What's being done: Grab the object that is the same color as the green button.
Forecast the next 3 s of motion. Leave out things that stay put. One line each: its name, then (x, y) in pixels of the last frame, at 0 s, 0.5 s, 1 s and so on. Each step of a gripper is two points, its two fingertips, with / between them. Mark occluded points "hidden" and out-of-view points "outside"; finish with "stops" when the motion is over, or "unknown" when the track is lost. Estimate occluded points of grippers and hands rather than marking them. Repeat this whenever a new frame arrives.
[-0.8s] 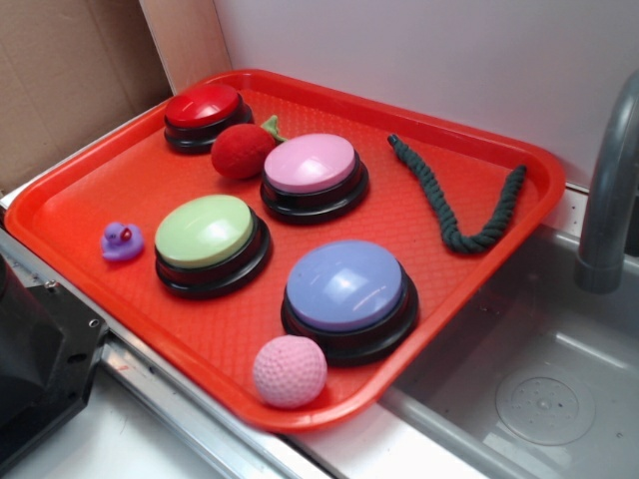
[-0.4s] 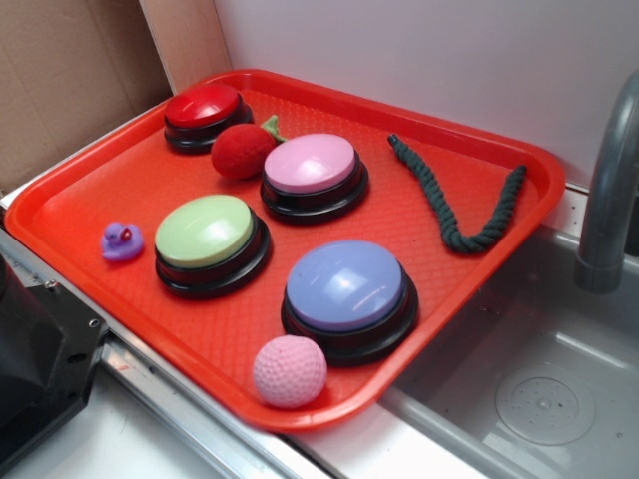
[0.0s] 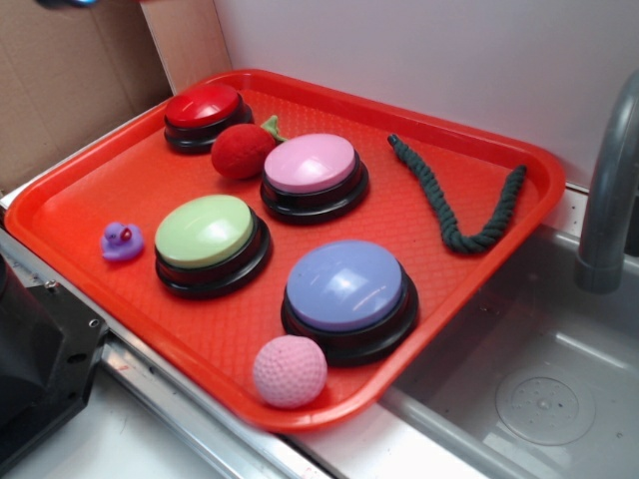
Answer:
dark green rope: (447, 218) (447, 218) (447, 218) (447, 218) (454, 215) (425, 234) (407, 245)
robot's right gripper: (111, 15)/(182, 7) (308, 118)/(411, 106) (391, 163)/(491, 146) (393, 194)/(481, 179) (415, 237)/(500, 220) (410, 241)/(463, 229) (383, 180)/(411, 176)

